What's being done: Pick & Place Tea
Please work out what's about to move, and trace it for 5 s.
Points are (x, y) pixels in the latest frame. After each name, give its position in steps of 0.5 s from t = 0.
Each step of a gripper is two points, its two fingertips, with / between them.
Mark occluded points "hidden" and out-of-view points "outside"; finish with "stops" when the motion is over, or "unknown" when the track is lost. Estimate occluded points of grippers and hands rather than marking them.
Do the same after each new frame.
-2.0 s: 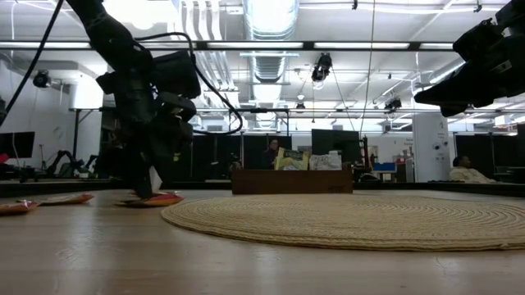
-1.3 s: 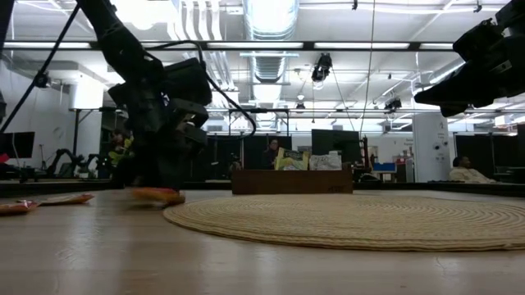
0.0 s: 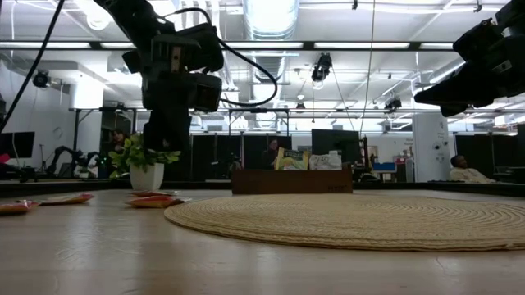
red-orange tea packet: (155, 202) (155, 202) (157, 200) (177, 198) (197, 197) (209, 185) (219, 160) (237, 147) (259, 151) (258, 161) (255, 167)
round woven placemat: (354, 220) (354, 220) (354, 220) (354, 219) (359, 218) (364, 217) stops
robot's left gripper: (185, 144)/(186, 135) (169, 170)/(163, 148) (163, 187)/(153, 172) (173, 208)/(165, 200) (167, 239)/(158, 244) (164, 230)/(164, 230) (195, 158)/(195, 158) (235, 135)/(235, 135) (255, 149)/(255, 149) (253, 162)/(253, 162) (250, 167)/(250, 167)

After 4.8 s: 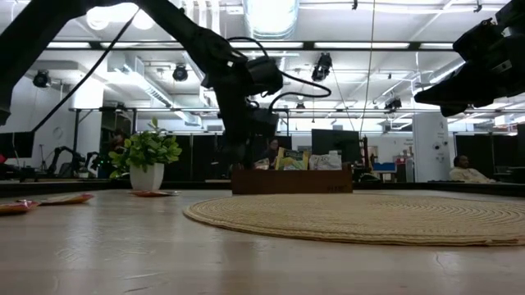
red-orange tea packet: (153, 193) (153, 193) (153, 193) (153, 193) (153, 193) (153, 193) (153, 193) (153, 193) (157, 193) (173, 187) (184, 187)
robot's left gripper: (251, 166)/(251, 166) (251, 163)/(249, 167) (254, 150)/(253, 158) (244, 126)/(247, 130) (216, 124)/(212, 120) (183, 167)/(172, 164) (186, 181)/(176, 179) (185, 194)/(175, 193) (180, 196)/(177, 196) (186, 183)/(186, 183) (222, 144)/(222, 144)

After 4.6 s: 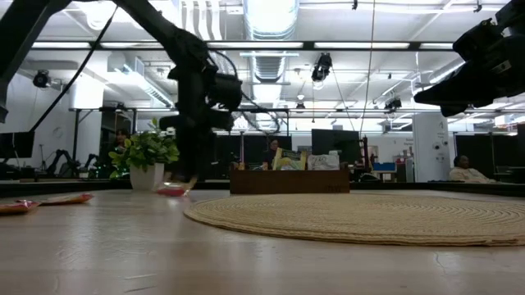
red-orange tea packet: (176, 185) (186, 187) (195, 189) (205, 191) (205, 191) (205, 191) (203, 189) (204, 180) (220, 146) (249, 138) (257, 154)
robot's left gripper: (195, 176)/(195, 176) (226, 137)/(226, 137) (221, 148)/(220, 148) (217, 152)/(214, 148) (186, 181)/(176, 175) (208, 181)/(200, 183) (210, 196)/(203, 199) (202, 186)/(202, 187) (221, 142)/(221, 142) (256, 132)/(257, 133) (260, 153)/(260, 154)

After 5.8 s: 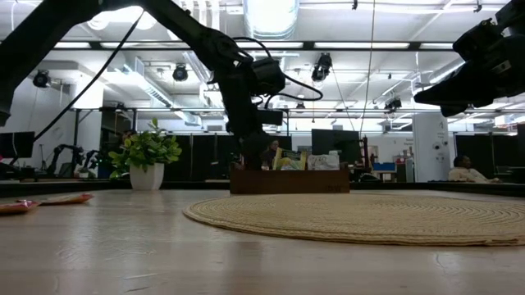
red-orange tea packet: (252, 170) (251, 172) hidden hidden (244, 172) hidden hidden hidden (235, 173) stops
wooden tea organizer box: (290, 181) (290, 181) (290, 181) (286, 181) (283, 181) (283, 181) (283, 181) (282, 181) (272, 181) stops
robot's left gripper: (256, 166)/(260, 171) (253, 153)/(256, 160) (262, 161)/(267, 167) (255, 167)/(258, 177) (255, 150)/(258, 157) (246, 169)/(247, 177) (248, 166)/(252, 176) (242, 181)/(246, 189) (239, 150)/(244, 155) (227, 126)/(231, 127) (199, 100)/(208, 92)

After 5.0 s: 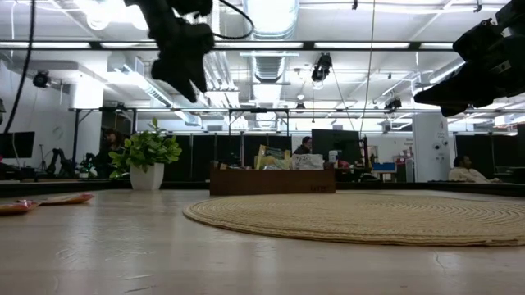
red-orange tea packet: (65, 199) (65, 199) (65, 199) (65, 199) (65, 199) (65, 199) (71, 200) (86, 199) (91, 199) stops
robot's left gripper: (199, 100)/(208, 92) (124, 106)/(148, 92) (39, 141)/(78, 130) (5, 176)/(50, 168) (5, 202)/(51, 190) (3, 209)/(43, 201) (19, 208)/(26, 206) (67, 182)/(67, 182) (85, 157)/(85, 156) (68, 164)/(91, 154) (44, 191)/(80, 179)

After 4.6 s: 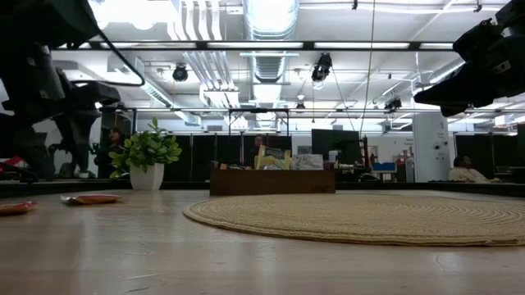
red-orange tea packet: (91, 199) (91, 199) (95, 199) (97, 199) (97, 199) (101, 198) (123, 190) (166, 168) (213, 146) (238, 144) (238, 157)
robot's left gripper: (56, 171)/(86, 160) (43, 198)/(80, 186) (52, 205)/(88, 191) (59, 207)/(89, 195) (65, 207)/(89, 198) (69, 206)/(80, 202) (92, 188)/(93, 188) (153, 141)/(153, 141) (209, 116)/(209, 116) (233, 129)/(233, 129) (235, 137)/(235, 137)

